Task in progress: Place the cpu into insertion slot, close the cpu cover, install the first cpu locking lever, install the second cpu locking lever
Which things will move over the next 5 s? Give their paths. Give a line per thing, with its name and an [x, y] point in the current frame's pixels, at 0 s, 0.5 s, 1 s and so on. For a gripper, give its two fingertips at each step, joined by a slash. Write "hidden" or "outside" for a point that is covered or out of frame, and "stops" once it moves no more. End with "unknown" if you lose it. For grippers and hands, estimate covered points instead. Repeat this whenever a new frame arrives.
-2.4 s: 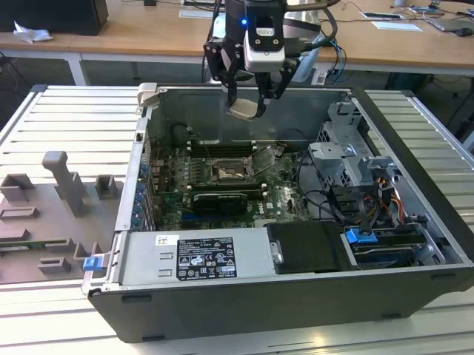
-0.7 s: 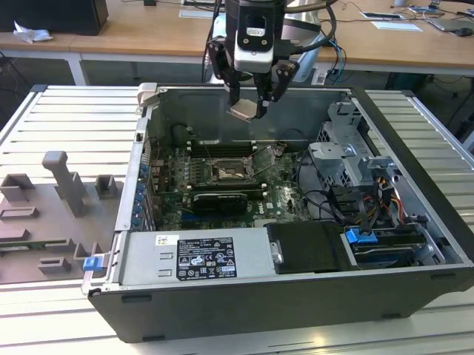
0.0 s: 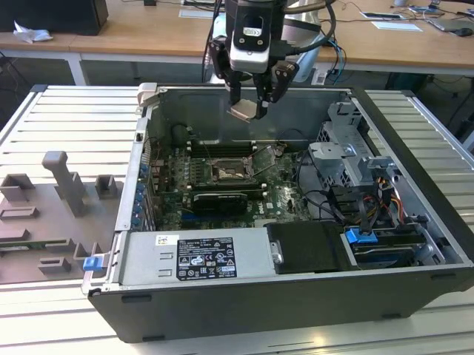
silver CPU chip: [244, 110] [244, 111] [244, 111] [244, 111] [244, 112] [245, 113] [245, 114] [245, 116] [245, 118] stops
gripper: [259, 118]/[237, 107] [259, 119]/[237, 107] [259, 120]/[238, 108] [258, 120]/[239, 108] [258, 122]/[240, 109] [258, 123]/[241, 110] [258, 124]/[242, 110] [257, 126]/[242, 112] [257, 129]/[242, 114] stops

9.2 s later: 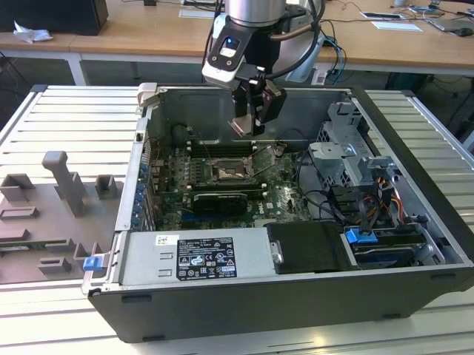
silver CPU chip: [244, 125] [244, 126] [244, 127] [244, 127] [244, 128] [244, 129] [244, 129] [242, 136] [242, 141] [241, 146] [240, 149]
gripper: [256, 135]/[242, 121] [255, 137]/[242, 122] [255, 138]/[242, 123] [255, 138]/[242, 123] [255, 138]/[242, 123] [255, 138]/[242, 124] [255, 140]/[242, 125] [254, 145]/[242, 130] [252, 151]/[242, 136] [252, 155]/[242, 140] [251, 158]/[241, 143]

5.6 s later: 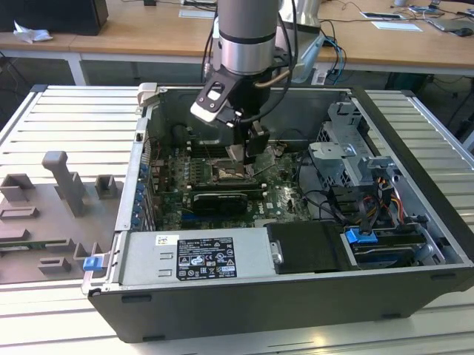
silver CPU chip: [239, 153] [238, 156] [237, 160] [236, 160] [235, 160] [234, 160] [233, 160] [231, 163] [231, 165] stops
gripper: [249, 163]/[240, 147] [246, 167]/[239, 151] [245, 172]/[239, 156] [243, 172]/[238, 156] [242, 170]/[238, 155] [241, 172]/[237, 156] [238, 171]/[235, 156] [233, 173]/[231, 158] [232, 175]/[230, 160] [232, 178]/[231, 163] [233, 180]/[231, 165]

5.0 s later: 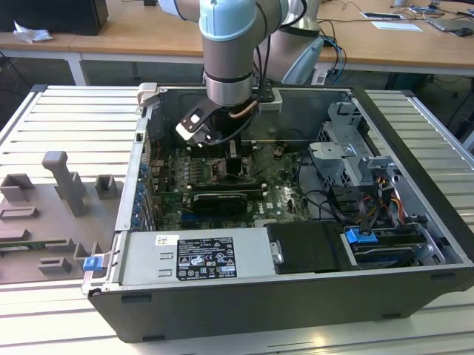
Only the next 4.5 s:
gripper: [233, 180]/[231, 165] [233, 180]/[231, 165] [233, 181]/[231, 165] [233, 181]/[231, 163] [233, 180]/[231, 162] [233, 176]/[231, 161] [232, 170]/[231, 166] [231, 167]/[231, 167] [234, 165]/[234, 164] [234, 163]/[234, 163]

